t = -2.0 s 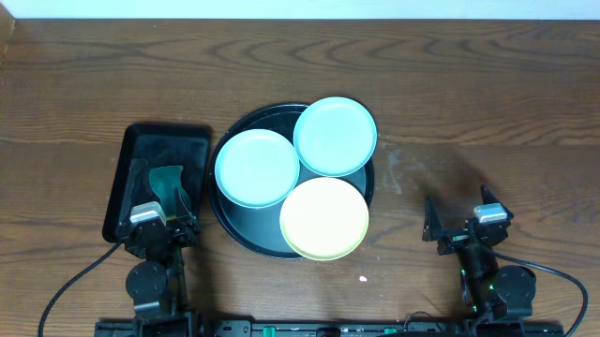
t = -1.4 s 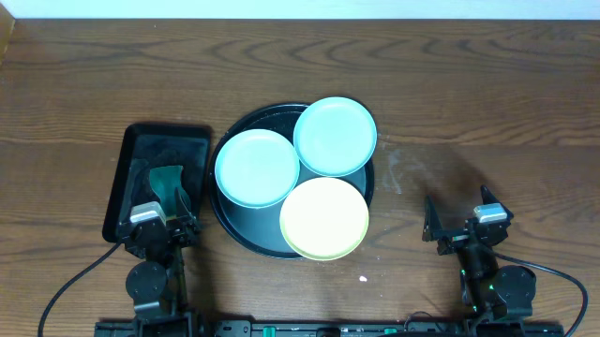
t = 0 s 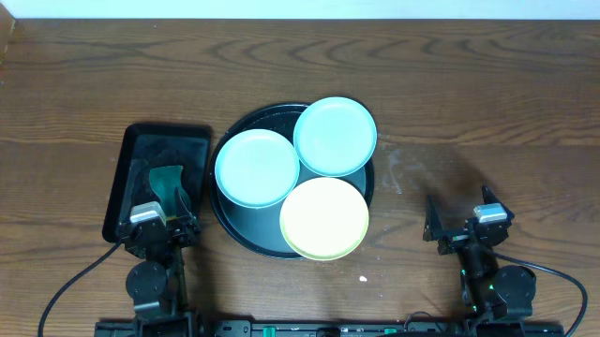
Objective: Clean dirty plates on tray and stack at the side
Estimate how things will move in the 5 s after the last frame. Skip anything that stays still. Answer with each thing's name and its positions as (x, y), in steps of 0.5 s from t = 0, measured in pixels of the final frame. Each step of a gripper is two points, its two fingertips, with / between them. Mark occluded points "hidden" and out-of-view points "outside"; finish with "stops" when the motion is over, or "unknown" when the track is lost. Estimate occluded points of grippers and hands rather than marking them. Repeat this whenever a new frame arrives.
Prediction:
robot's left gripper: (145, 201)/(185, 192) (144, 201)/(184, 191) (142, 198)/(183, 188) (145, 164)/(187, 159) (157, 146)/(197, 140) (164, 147)/(201, 140) (145, 150)/(183, 140) (136, 165)/(175, 153) (145, 175)/(181, 163) (138, 178)/(174, 165) (142, 192)/(171, 177)
robot's right gripper: (429, 195)/(480, 187) (431, 194)/(483, 186) (430, 190)/(480, 183) (432, 146)/(484, 138) (410, 110)/(454, 107) (377, 107)/(407, 108) (312, 122)/(342, 121) (295, 156)/(310, 155) (292, 166)/(300, 164) (296, 168)/(296, 168) (295, 167)/(295, 167)

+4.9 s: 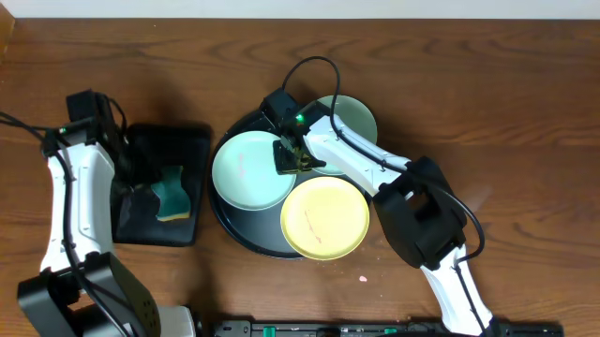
mint green plate: (254, 170) (253, 171) (253, 171) (253, 171) (253, 172) (253, 172) (253, 172) (253, 172) (256, 170) (263, 164) (270, 152)
green and yellow sponge: (170, 193) (172, 194) (183, 172) (194, 150) (238, 167) (258, 170) (230, 173) (241, 160) (231, 154) (190, 157) (157, 159)
robot's left gripper: (132, 192)/(162, 176) (167, 203)/(185, 195) (177, 195)/(179, 194) (198, 150)/(201, 149) (244, 170)/(246, 169) (273, 171)/(275, 171) (237, 181)/(240, 180) (268, 159)/(270, 159) (230, 143)/(233, 142) (166, 153)/(169, 152) (158, 155)/(161, 153)
robot's right gripper: (295, 167)/(295, 167) (294, 166)/(294, 166) (294, 167)/(294, 167) (294, 168)/(294, 168) (294, 169)/(294, 169) (294, 169)/(294, 169) (295, 169)/(295, 169) (295, 168)/(295, 168) (295, 168)/(295, 168) (291, 166)/(291, 166) (307, 129)/(307, 129)

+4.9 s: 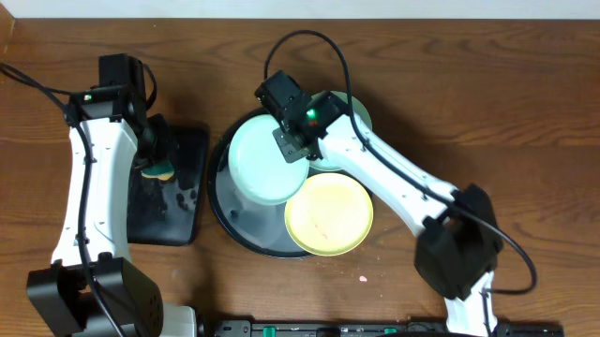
mint green plate: (268, 159) (277, 122) (278, 115) (286, 140) (333, 107) (374, 131) (416, 154) (423, 160) stops
mint green plate: (331, 131) (331, 131) (331, 131) (331, 131) (331, 131) (331, 131) (331, 131) (331, 131) (331, 131) (319, 134) (285, 149)
robot's right gripper: (304, 137)/(304, 137) (305, 114)/(305, 114) (300, 110)/(300, 110) (313, 115)/(313, 115) (388, 95)/(388, 95) (487, 125)/(487, 125) (466, 159)/(478, 162) (409, 109)/(431, 109) (360, 107)/(380, 103) (362, 118)/(362, 118) (317, 138)/(317, 138)

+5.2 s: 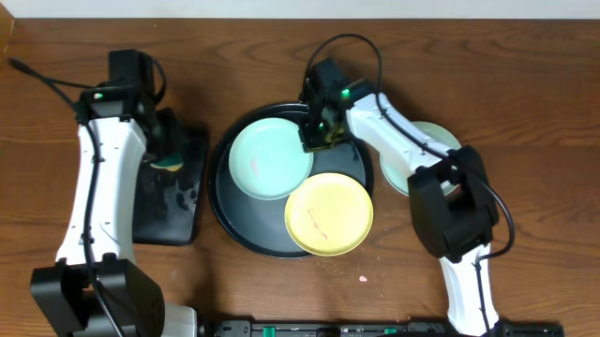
mint green plate: (271, 158) (270, 160) (270, 160) (270, 160) (270, 159) (270, 159) (270, 158) (328, 148) (387, 138) (445, 128) (436, 111)
green and yellow sponge: (167, 151) (226, 146) (252, 157) (246, 158) (240, 159) (268, 154) (218, 132) (196, 133) (173, 134) (150, 135) (150, 135)
robot's left gripper: (169, 144)/(172, 143) (233, 141)/(236, 141) (261, 158)/(263, 157) (280, 161)/(282, 161) (244, 160)/(246, 159) (277, 151)/(280, 151) (221, 126)/(224, 125) (154, 121)/(157, 120) (149, 124)/(152, 122) stops
robot's right gripper: (307, 145)/(307, 145) (309, 151)/(309, 151) (309, 151)/(309, 151) (309, 151)/(309, 151) (308, 151)/(308, 151) (308, 151)/(308, 151) (309, 151)/(309, 151) (328, 124)/(328, 124) (416, 105)/(416, 105) (488, 104)/(488, 104) (503, 86)/(503, 86)

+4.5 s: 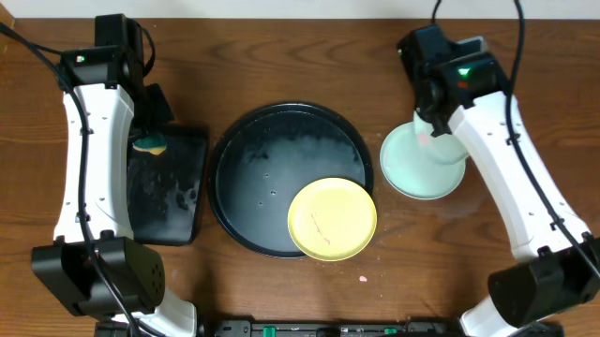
mint green plate: (445, 128) (436, 111) (427, 94) (401, 93) (347, 116) (294, 139) (283, 143) (274, 139) stops
yellow plate: (332, 219) (332, 219) (332, 219) (332, 219) (332, 219) (332, 219) (333, 218) (305, 211) (284, 205) stops
green and yellow sponge: (150, 135) (150, 135) (150, 135) (152, 136) (159, 139) (165, 143) (172, 146) (179, 146) (234, 166) (266, 198) (232, 168)
robot's left gripper: (151, 127)/(154, 126) (151, 127)/(154, 126) (151, 127)/(154, 126) (150, 127)/(153, 125) (150, 126)/(153, 125) (163, 133)/(166, 131) (176, 141)/(179, 140) (183, 140)/(186, 139) (243, 163)/(246, 162) (277, 199)/(279, 198) (238, 160)/(241, 159)
robot's right gripper: (488, 104)/(488, 104) (503, 86)/(503, 86) (487, 71)/(487, 71) (374, 68)/(374, 68) (310, 128)/(322, 127) (340, 155)/(372, 150) (365, 200)/(373, 198) (336, 187)/(336, 187) (323, 191)/(323, 191) (323, 191)/(323, 191) (304, 159)/(330, 155)

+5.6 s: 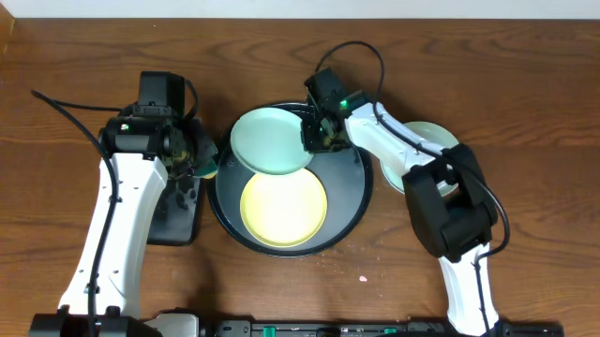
mint green plate: (272, 140) (284, 130) (296, 119) (313, 108) (354, 105) (422, 130) (430, 152) (421, 159) stops
yellow plate: (284, 205) (284, 205) (284, 205) (284, 205) (284, 205) (284, 205) (284, 205) (284, 205) (280, 199) (274, 188) (268, 178)
robot's right gripper: (309, 145)/(316, 145) (310, 138)/(310, 138) (331, 98)/(331, 98) (343, 89)/(343, 89) (387, 95)/(387, 95) (495, 126)/(495, 126) (453, 148)/(476, 153) (354, 136)/(378, 133) (316, 182)/(334, 178) (313, 188)/(323, 186) (305, 160)/(305, 160)

